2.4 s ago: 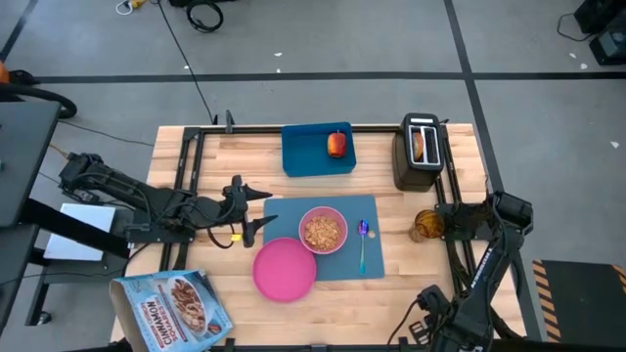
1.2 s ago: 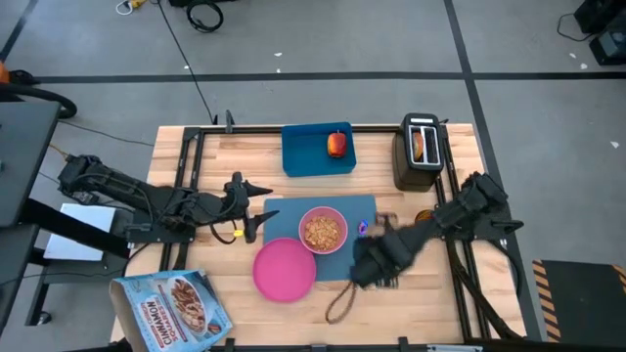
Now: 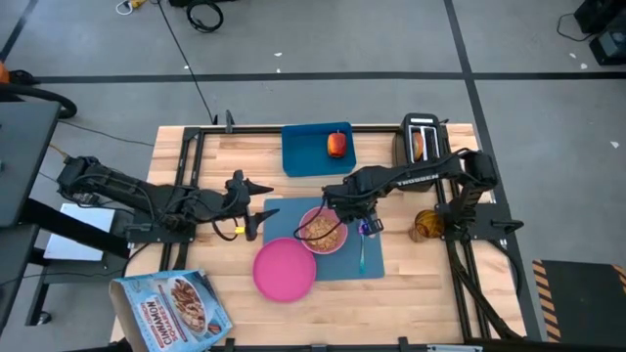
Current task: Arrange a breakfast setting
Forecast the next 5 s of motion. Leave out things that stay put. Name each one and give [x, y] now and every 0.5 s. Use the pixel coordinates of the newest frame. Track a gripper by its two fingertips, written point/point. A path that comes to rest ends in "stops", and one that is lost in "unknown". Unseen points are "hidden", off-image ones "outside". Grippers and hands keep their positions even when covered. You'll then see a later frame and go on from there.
red apple: [336, 145] [336, 145] [336, 145] [336, 145] [336, 145] [335, 145] [333, 149] [317, 161] [294, 177] [270, 193] [272, 200]
robot's left gripper: [274, 190]/[279, 209] [274, 190]/[280, 209] [274, 190]/[280, 209] [275, 193]/[279, 212] [275, 193]/[279, 213] [274, 194]/[279, 213] [274, 193]/[279, 213] [274, 193]/[279, 213] [268, 187]/[272, 207] [250, 209]/[244, 234] [254, 208]/[253, 231]
robot's right gripper: [360, 211]/[360, 211] [361, 214]/[359, 209] [342, 198]/[344, 183] [315, 147]/[335, 135] [324, 143]/[345, 138] [323, 144]/[342, 140] [321, 147]/[339, 142] [323, 149]/[340, 144] [304, 137]/[321, 126] [257, 195]/[270, 177] [253, 219]/[262, 198]

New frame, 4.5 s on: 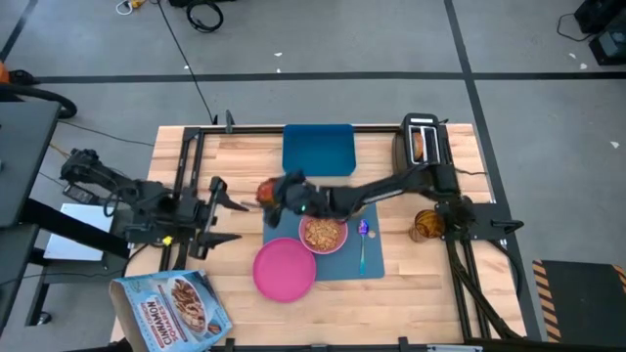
red apple: [270, 193] [272, 200] [273, 208] [275, 216] [275, 215] [275, 207] [279, 207] [284, 207] stops
robot's left gripper: [250, 209]/[244, 234] [254, 208]/[253, 231] [266, 206]/[267, 220] [275, 209]/[275, 215] [275, 212]/[275, 213] [277, 202]/[277, 203] [287, 198]/[287, 199] [290, 200]/[291, 202] [289, 195]/[291, 202] [287, 188]/[291, 203] [289, 209]/[290, 225]
robot's right gripper: [257, 195]/[270, 177] [253, 219]/[262, 198] [260, 226]/[269, 203] [261, 222]/[271, 200] [261, 224]/[271, 200] [288, 224]/[298, 196] [301, 236]/[311, 206] [305, 248]/[314, 217] [313, 239]/[324, 212] [348, 188]/[367, 172] [407, 141]/[426, 138]

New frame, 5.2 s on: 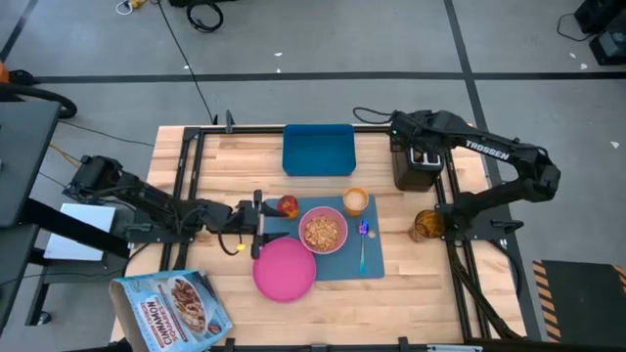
bagel half: hidden [418, 147] [418, 147] [386, 153] [337, 193] [300, 262] [283, 274] [282, 271] [283, 262] [283, 264] [284, 268]
robot's left gripper: [289, 216]/[289, 233] [288, 224]/[287, 241] [286, 231]/[284, 249] [287, 231]/[285, 248] [281, 235]/[277, 253] [265, 269]/[257, 288] [263, 273]/[254, 292] [262, 273]/[253, 292] [263, 272]/[254, 291] [264, 262]/[258, 281] [256, 274]/[249, 292]
robot's right gripper: [409, 141]/[427, 141] [412, 143]/[423, 144] [417, 138]/[422, 138] [418, 121]/[421, 120] [342, 186]/[344, 183] [304, 263]/[304, 259] [287, 270]/[287, 267] [283, 276]/[283, 274] [283, 272]/[283, 269] [295, 260]/[297, 257] [300, 271]/[302, 271]

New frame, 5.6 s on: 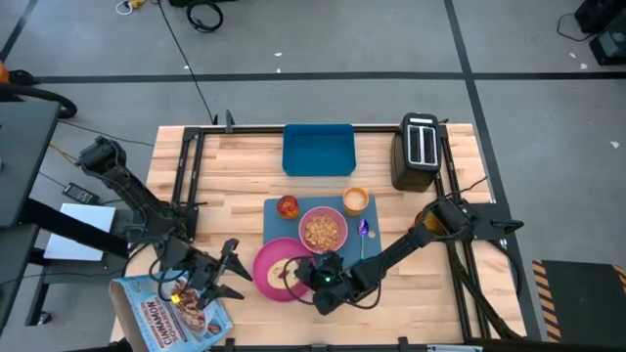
robot's left gripper: [252, 281]/[244, 299] [252, 281]/[243, 299] [252, 281]/[243, 299] [252, 281]/[243, 299] [270, 250]/[265, 269] [282, 216]/[280, 234] [277, 185]/[279, 200] [272, 175]/[275, 189] [256, 168]/[261, 181] [251, 180]/[252, 187] [244, 184]/[245, 187]
robot's right gripper: [295, 272]/[296, 273] [294, 268]/[297, 270] [292, 268]/[299, 271] [297, 272]/[303, 274] [305, 256]/[312, 250] [335, 230]/[335, 230] [376, 204]/[376, 204] [384, 207]/[384, 205] [390, 197]/[389, 195] [404, 197]/[403, 195] [404, 198]/[403, 196]

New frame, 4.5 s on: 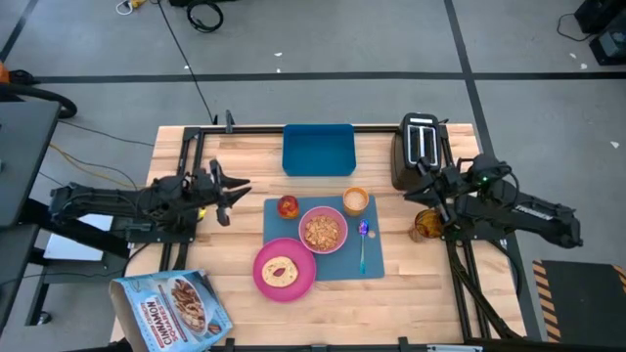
robot's left gripper: [251, 180]/[252, 187] [244, 184]/[245, 187] [244, 190]/[244, 192] [246, 195]/[246, 197] [240, 192]/[240, 194] [242, 198]/[242, 200] stops
robot's right gripper: [404, 197]/[403, 195] [404, 198]/[403, 196] [392, 201]/[391, 199] [402, 206]/[401, 204] [407, 203]/[406, 201] [394, 204]/[393, 202] [390, 201]/[390, 199] stops

